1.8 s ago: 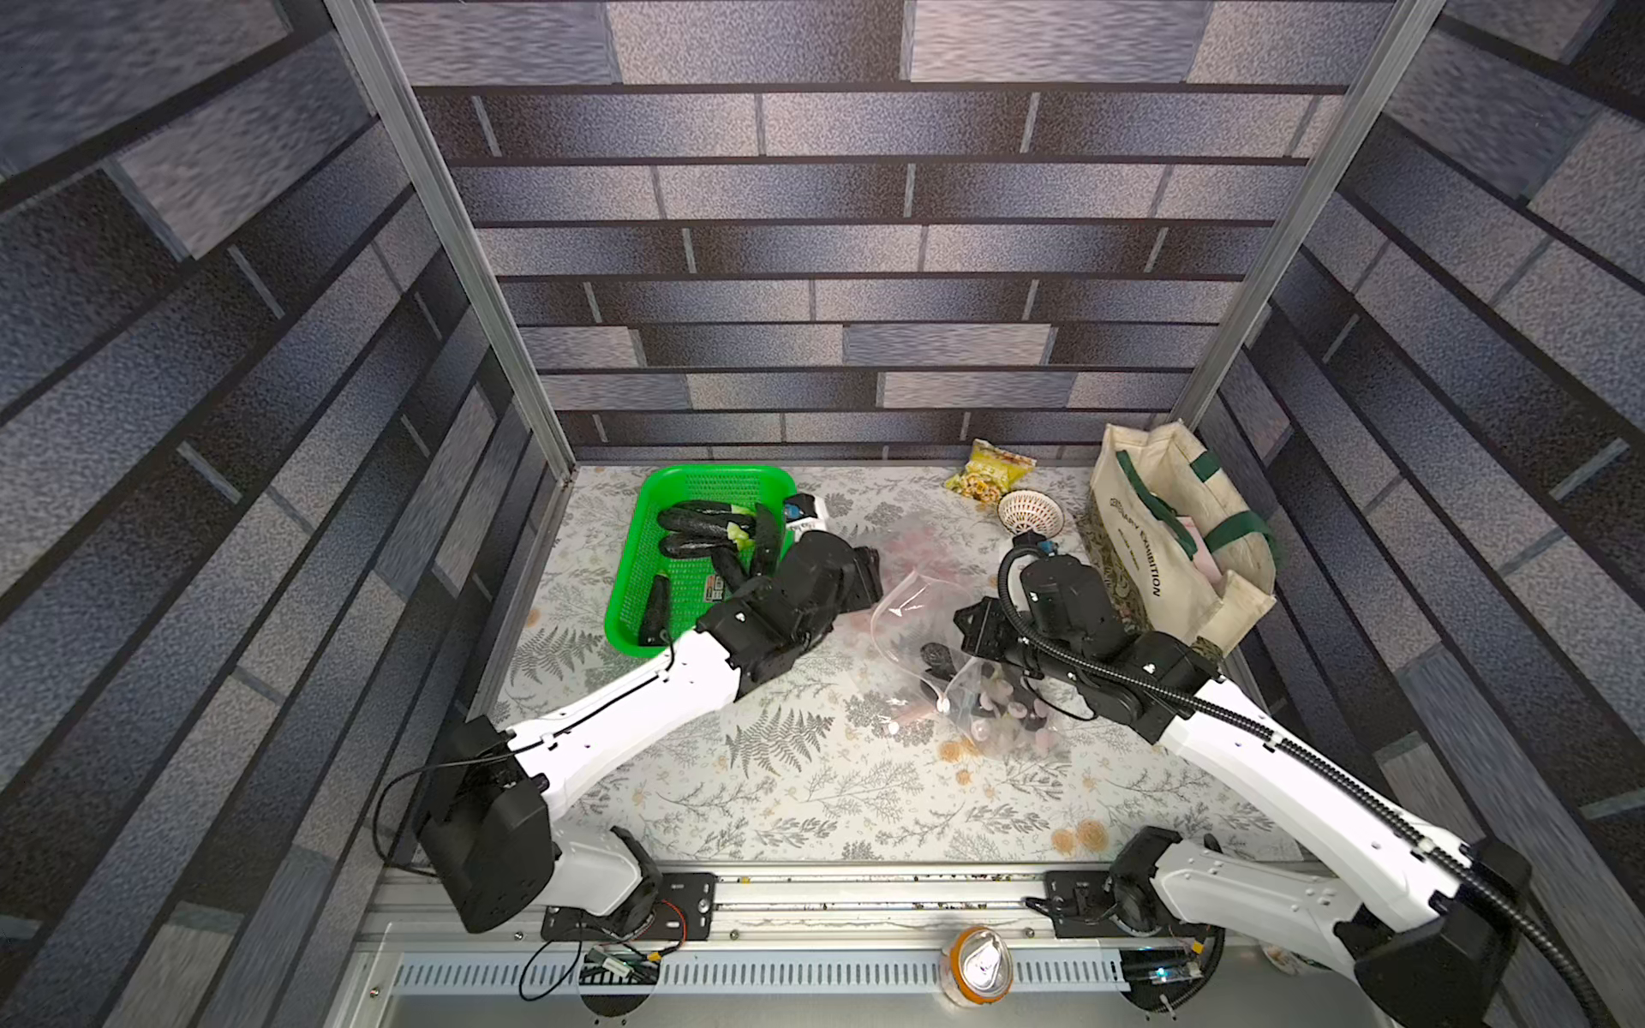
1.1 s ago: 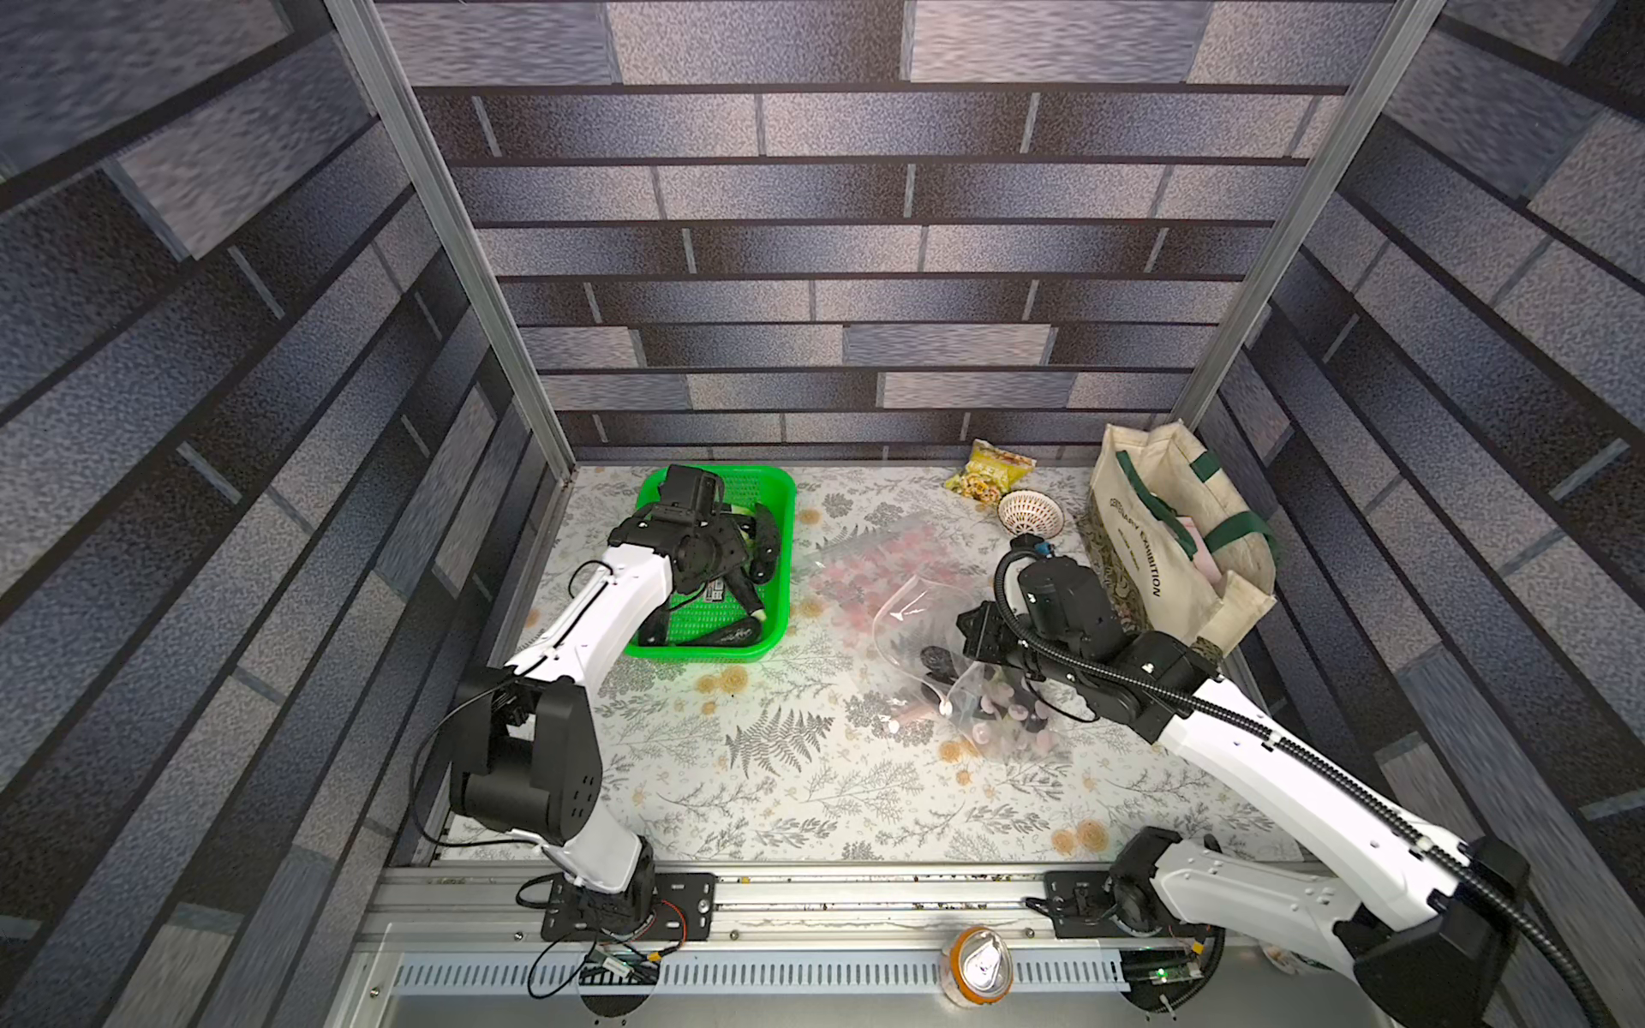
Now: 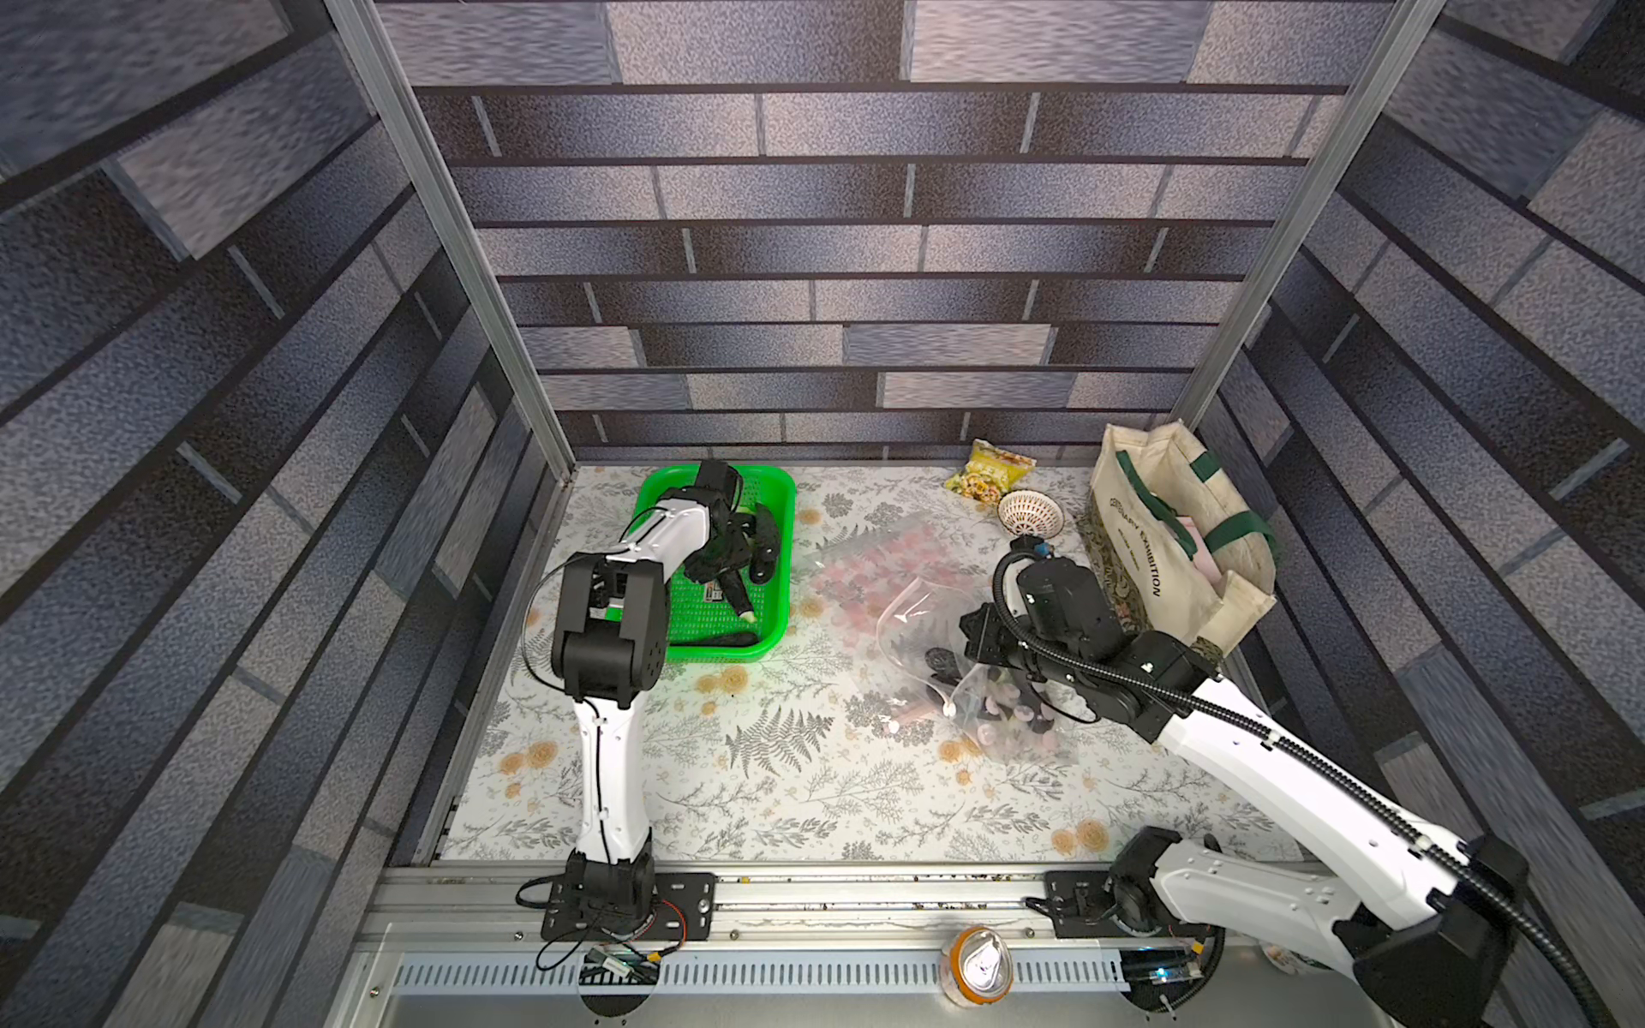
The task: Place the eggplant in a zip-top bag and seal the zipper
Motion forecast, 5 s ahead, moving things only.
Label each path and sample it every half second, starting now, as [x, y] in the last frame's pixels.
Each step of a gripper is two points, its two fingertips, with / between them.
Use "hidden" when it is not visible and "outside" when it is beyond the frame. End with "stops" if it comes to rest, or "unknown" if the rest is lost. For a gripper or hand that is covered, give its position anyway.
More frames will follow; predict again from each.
dark purple eggplant: [733, 583] [813, 595] [893, 608] [918, 623] [914, 639] [920, 656] [914, 636] [857, 614] [850, 677] [854, 684] [875, 697]
clear dotted zip-top bag: [961, 666] [961, 666] [961, 666] [961, 665] [961, 664] [961, 661] [932, 629] [866, 607] [867, 656] [873, 669] [887, 680]
robot's left gripper: [714, 573]/[736, 564] [805, 505]/[831, 500] [897, 556]/[924, 556] [891, 570]/[937, 569] [843, 605]/[886, 594] [869, 639]/[901, 630] [896, 586]/[898, 586] [867, 543]/[868, 544] [879, 597]/[881, 598] [868, 604]/[892, 625] [782, 648]/[817, 704]
robot's right gripper: [963, 620]/[964, 620] [961, 614]/[962, 614] [959, 612]/[960, 612] [962, 611]/[962, 611] [962, 611]/[962, 611] [960, 610]/[961, 611] [948, 600]/[973, 604] [1007, 610]/[1049, 576] [937, 659]/[956, 587] [925, 636]/[925, 635] [924, 632]/[924, 630]

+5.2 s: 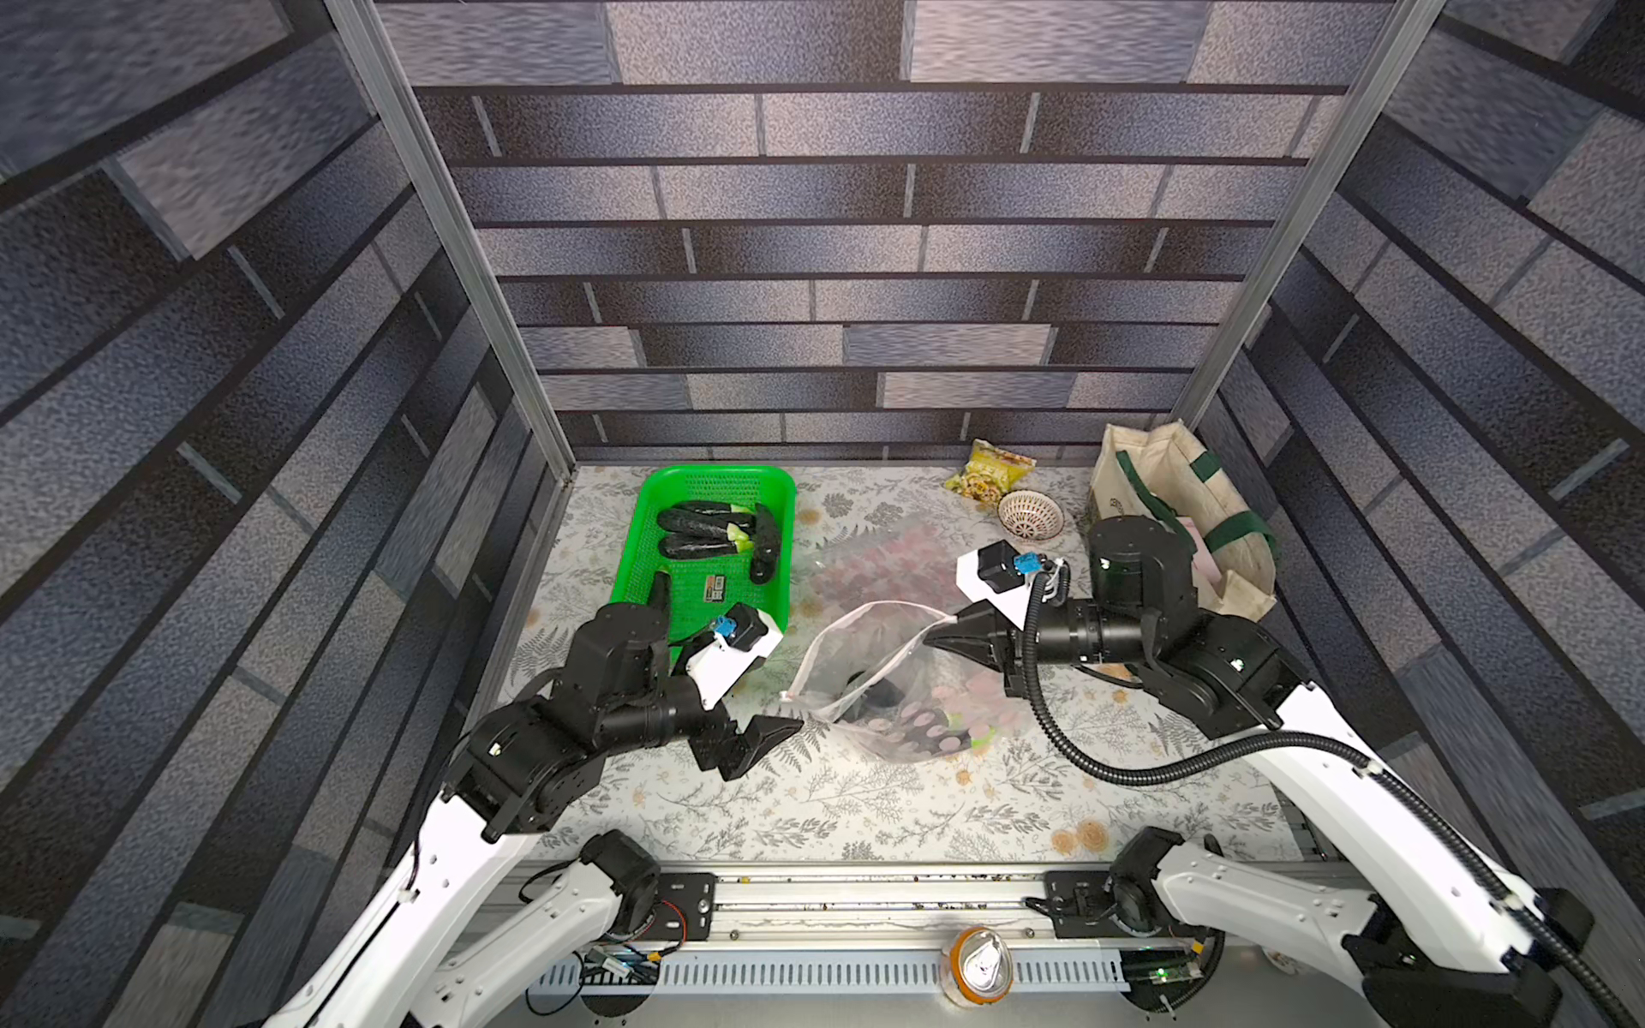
dark purple eggplant: [882, 702] [869, 714] [861, 699] [840, 701] [842, 706] [850, 712] [856, 718] [854, 716] [831, 704] [812, 710] [812, 699]
clear dotted zip-top bag: [892, 684] [897, 694] [892, 686] [875, 682] [876, 687] [882, 694] [888, 699] [888, 696] [871, 687] [866, 682] [859, 663]
robot's left gripper: [766, 664]/[801, 725] [780, 675]/[804, 721] [787, 684]/[791, 692] [759, 651]/[763, 662] [748, 631]/[751, 644] [738, 618]/[769, 681] [770, 624]/[802, 675] [794, 638]/[802, 654] [769, 637]/[770, 638] [787, 623]/[788, 625] [790, 606]/[791, 607]
robot's right gripper: [924, 636]/[924, 635] [924, 640]/[924, 639] [933, 639]/[933, 638] [957, 642]/[958, 641] [966, 658]/[967, 657] [966, 669]/[967, 668] [956, 668]/[956, 666] [959, 659]/[959, 657] [964, 649]/[965, 648] [962, 647]/[983, 614] [955, 612]/[988, 548]

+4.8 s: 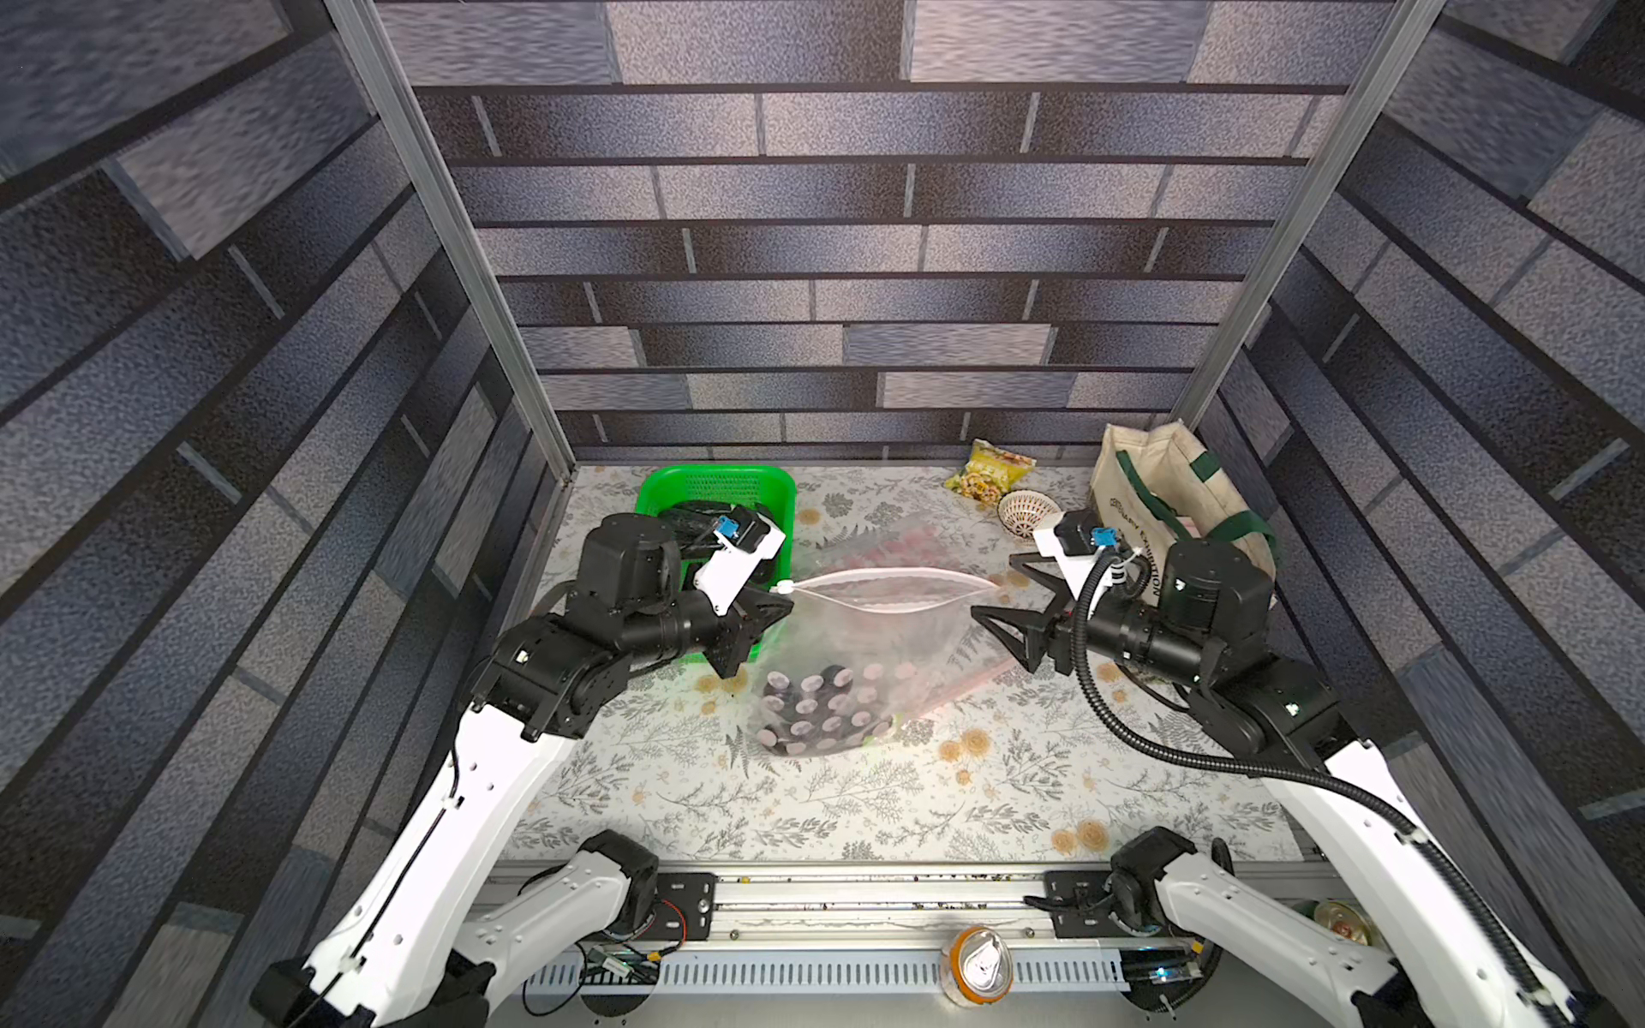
robot's left gripper: [790, 607]/[791, 608] [797, 609]/[798, 610] [804, 617]/[805, 618] [797, 621]/[799, 623] [787, 622]/[808, 653] [805, 614]/[819, 643] [819, 627]/[819, 629] [822, 635]/[823, 636] [824, 635]/[825, 637] [818, 623]/[828, 645] [816, 630]/[817, 632]
robot's right gripper: [971, 611]/[1007, 563] [876, 627]/[893, 550] [830, 650]/[822, 579] [827, 605]/[827, 598] [836, 624]/[835, 623] [840, 628]/[840, 626] [839, 633]/[837, 619] [817, 632]/[809, 594] [803, 628]/[798, 613] stops

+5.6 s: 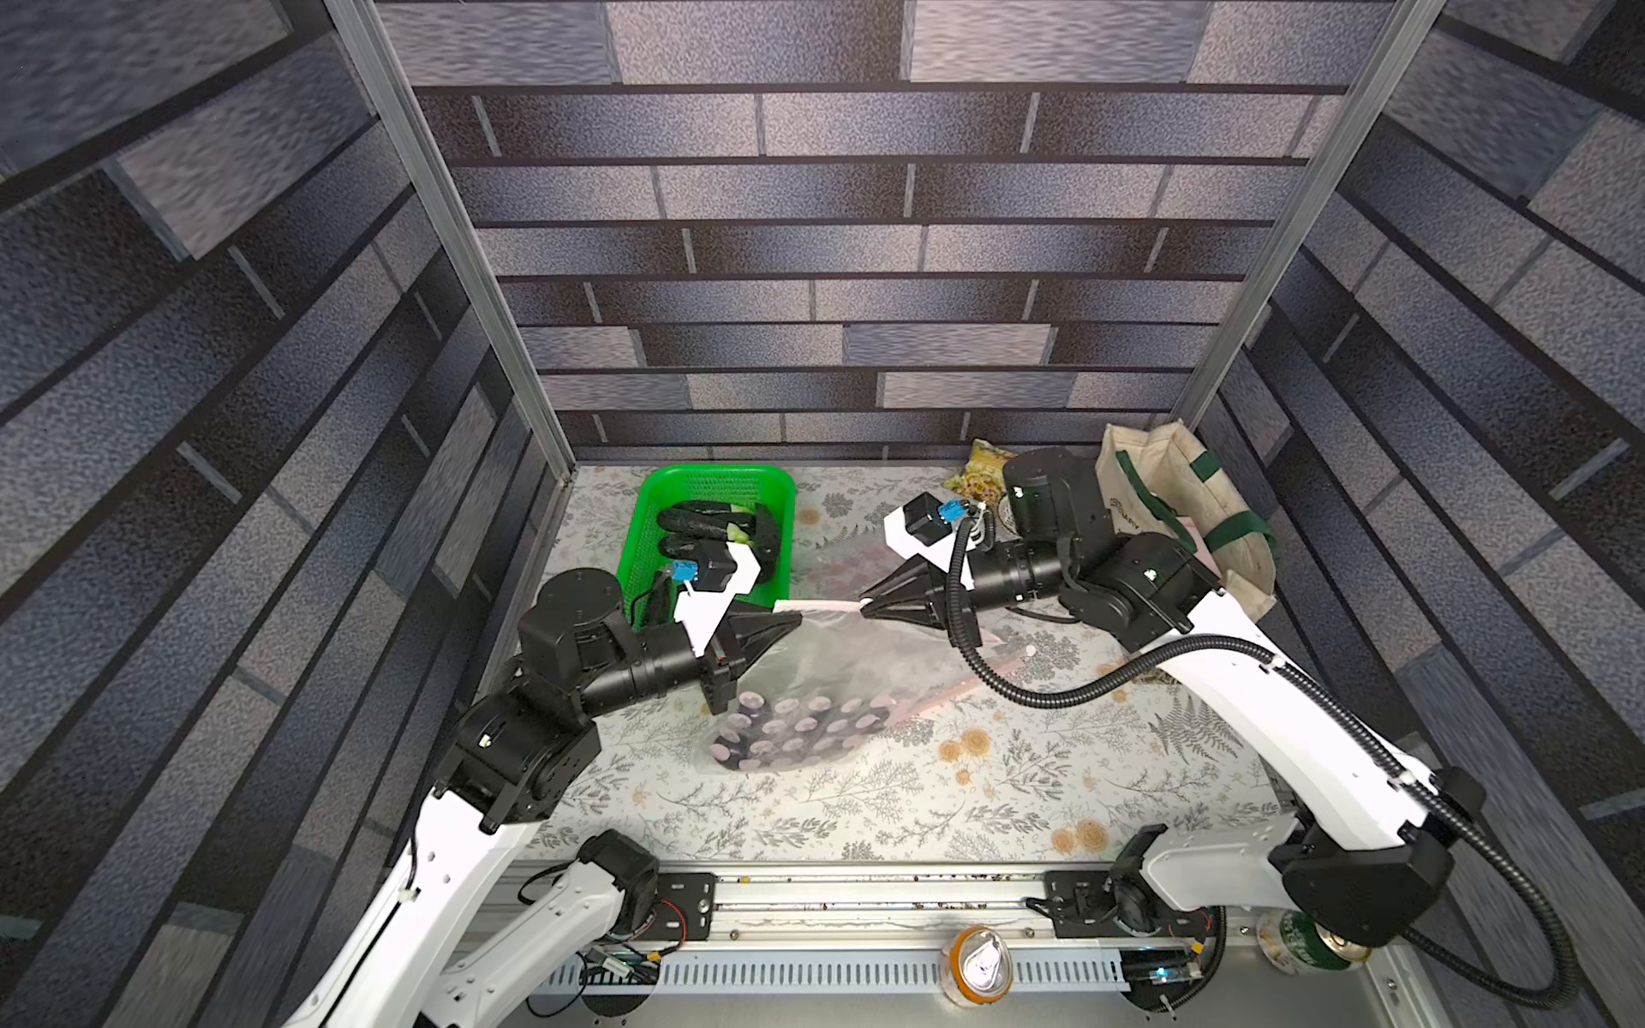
dark purple eggplant: [786, 720] [756, 707] [756, 709] [771, 705] [791, 704] [841, 669] [862, 639] [883, 608] [890, 565] [857, 503] [844, 490]
clear dotted zip-top bag: [838, 676] [810, 668] [810, 666] [818, 665] [838, 667] [876, 641] [891, 610] [906, 580] [906, 532] [867, 460] [852, 453]
green plastic basket: [702, 560] [702, 560] [702, 560] [702, 560] [702, 560] [699, 560] [681, 559] [662, 558] [648, 558] stops
robot's left gripper: [798, 616]/[799, 618] [774, 595]/[775, 597] [777, 592]/[778, 593] [809, 594]/[810, 596] [828, 606]/[830, 609] [800, 546]/[831, 573] [804, 542]/[831, 554] [778, 559]/[802, 566] [730, 546]/[760, 549] [701, 520]/[736, 519] [684, 533]/[721, 530]
robot's right gripper: [866, 607]/[865, 601] [945, 607]/[945, 602] [958, 615]/[960, 607] [900, 601]/[912, 545] [842, 619]/[840, 577] [931, 573]/[931, 571] [1001, 561]/[1002, 560] [997, 551]/[998, 550] [943, 466]/[944, 464] [879, 377]/[880, 376] [865, 370]/[865, 369]

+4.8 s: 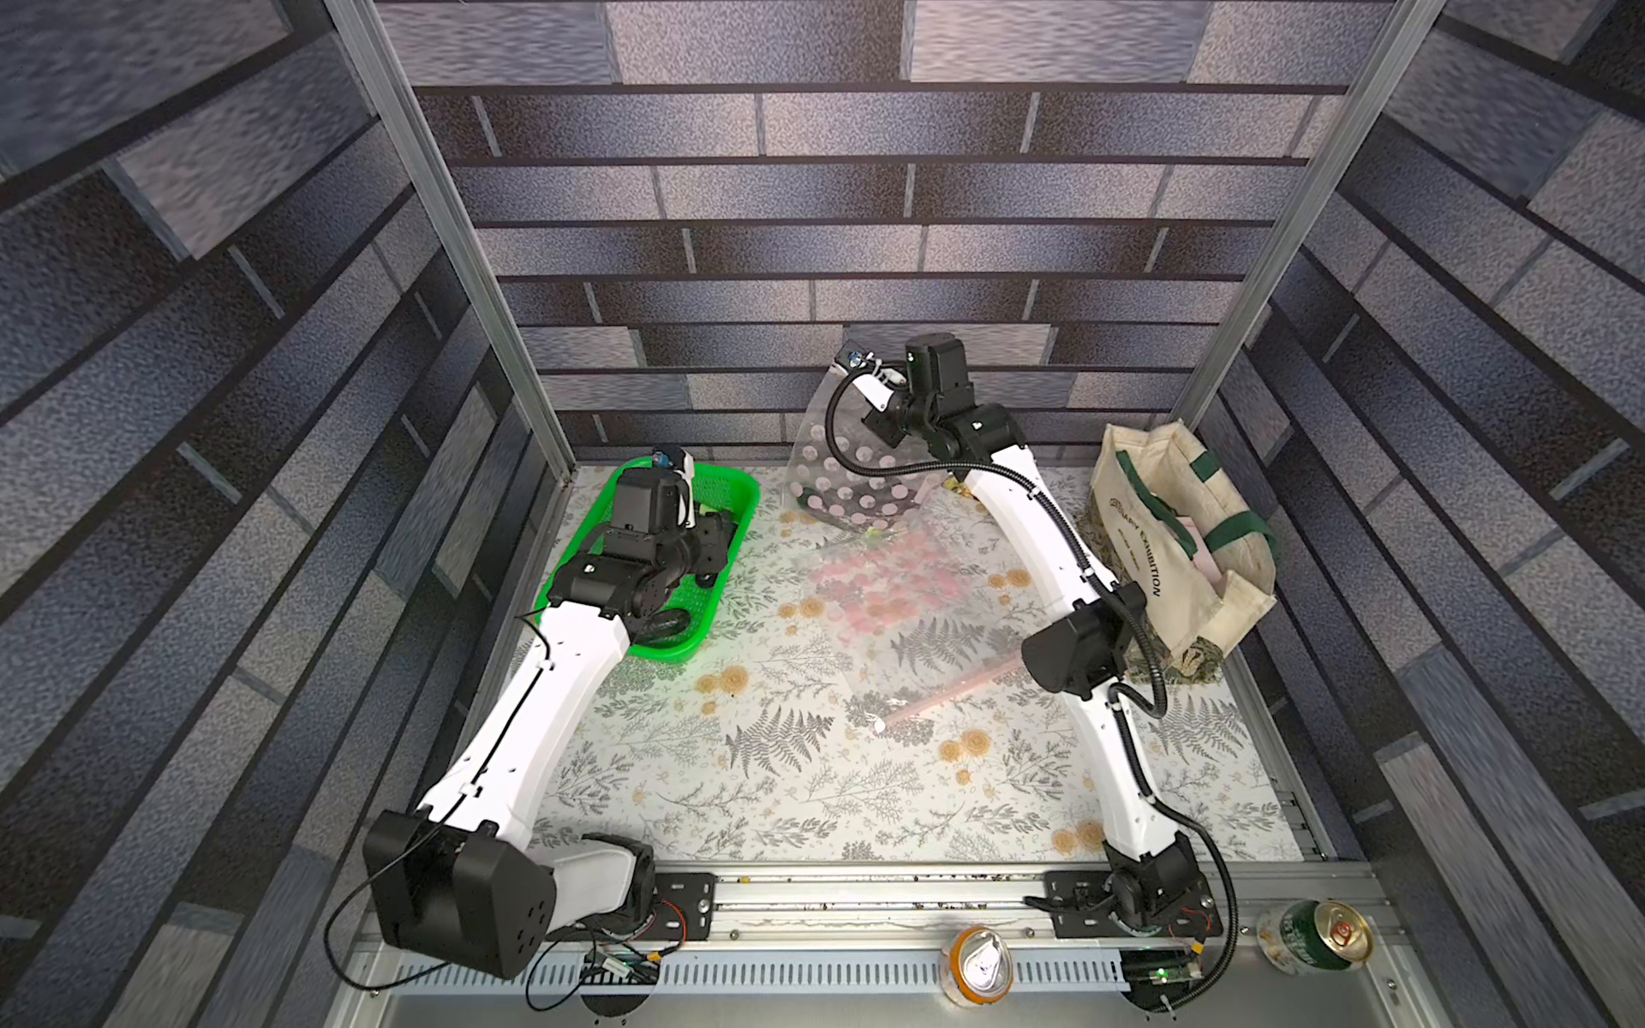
dark purple eggplant: [851, 493] [833, 486] [824, 523] [830, 538] [844, 544] [858, 549] [871, 562] [890, 574] [889, 569] [879, 552] [861, 527]
clear dotted zip-top bag: [861, 455] [838, 450] [844, 541] [849, 570] [855, 594] [860, 617] [871, 624] [878, 631] [876, 631] [867, 612] [848, 573]
clear bag with pink zipper: [920, 630] [920, 630] [921, 631] [926, 635] [927, 636] [928, 637] [953, 646] [985, 666] [992, 671] [986, 662] [980, 648]
robot's left gripper: [689, 530]/[726, 528] [676, 535]/[714, 530] [681, 551]/[718, 545] [715, 587]/[751, 581] [777, 617]/[810, 612] [817, 590]/[846, 586] [789, 579]/[816, 574] [798, 561]/[826, 558] [904, 586]/[934, 589] [900, 613]/[929, 615] [878, 562]/[904, 561]
robot's right gripper: [867, 390]/[868, 389] [851, 390]/[852, 389] [835, 576]/[835, 574] [816, 652]/[822, 624] [914, 600]/[939, 597] [955, 652]/[978, 658] [996, 664]/[1016, 672] [1047, 672]/[1069, 685] [1008, 651]/[1024, 661] [1008, 683]/[1025, 694] [1019, 699]/[1039, 710]

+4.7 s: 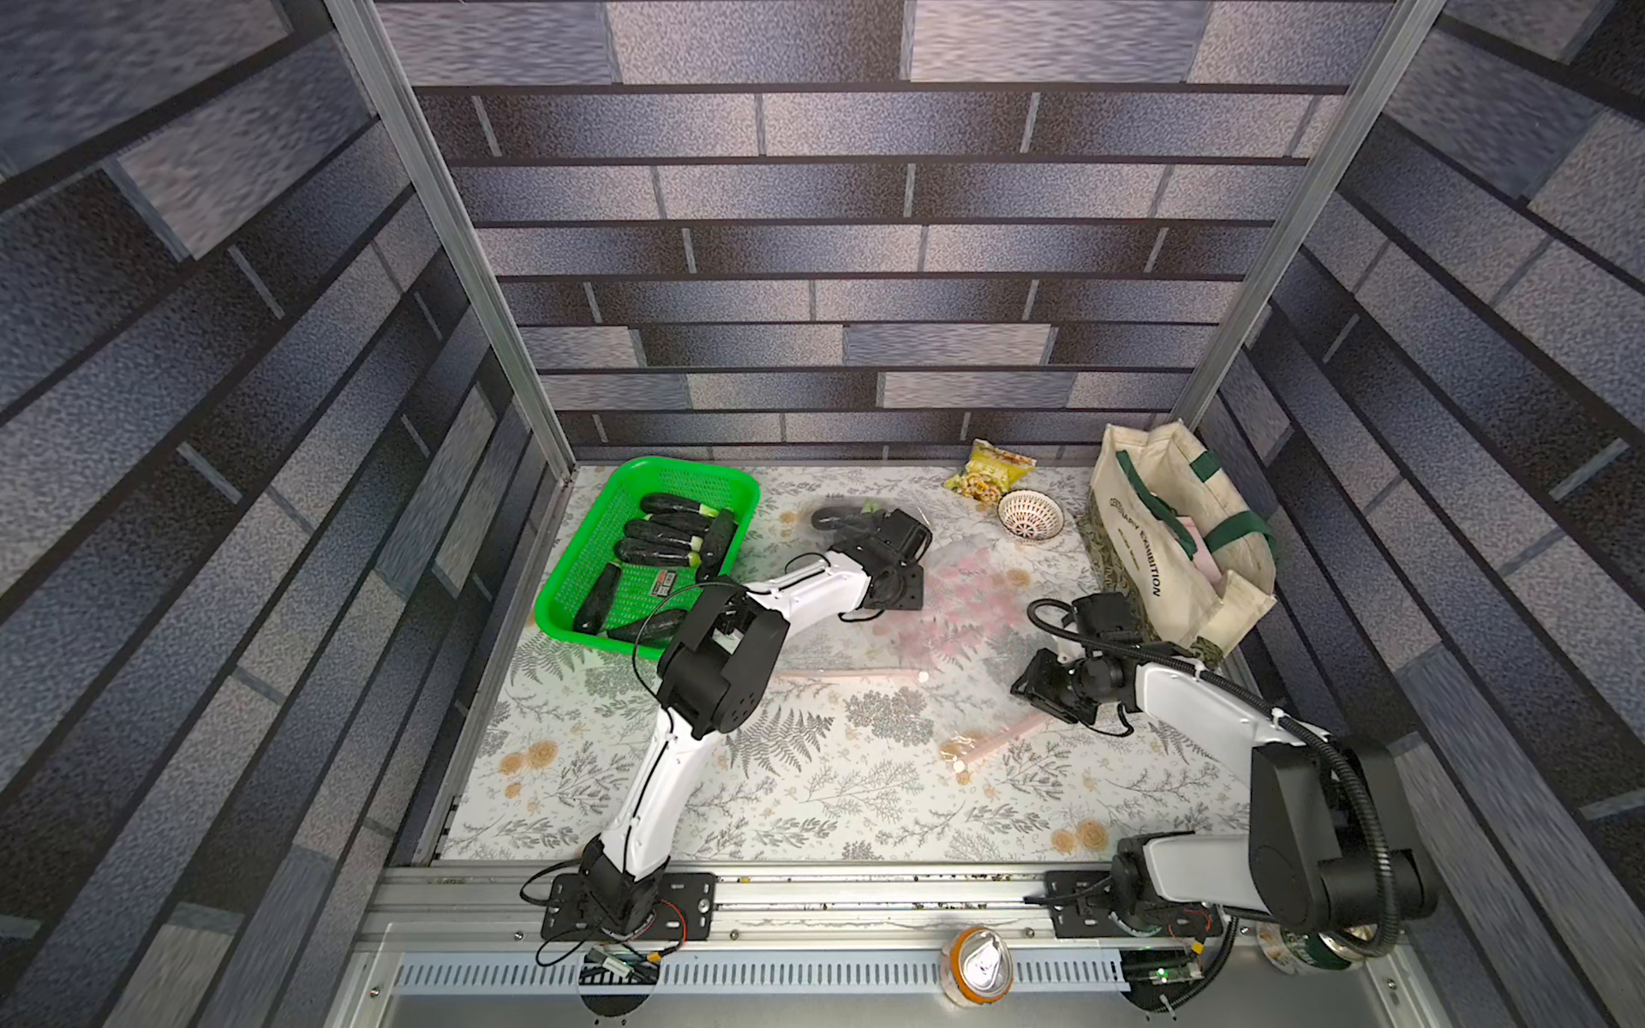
clear dotted zip-top bag: [861, 599] [842, 561] stops
robot's left gripper: [887, 591]/[915, 591] [872, 547]/[899, 546] [852, 518]/[888, 517] [698, 611]/[747, 594] [699, 627]/[747, 608] [691, 626]/[738, 607] [715, 624]/[761, 607] [708, 620]/[755, 602] stops
robot's right gripper: [1014, 690]/[1032, 701] [1019, 692]/[1041, 704] [1019, 642]/[1046, 625] [1012, 713]/[1028, 668] [1028, 730]/[1035, 683] [1026, 731]/[1025, 686] [1018, 744]/[1010, 701] [1005, 745]/[998, 702] [997, 741]/[992, 701] [992, 726]/[989, 696] [984, 705]/[983, 701]

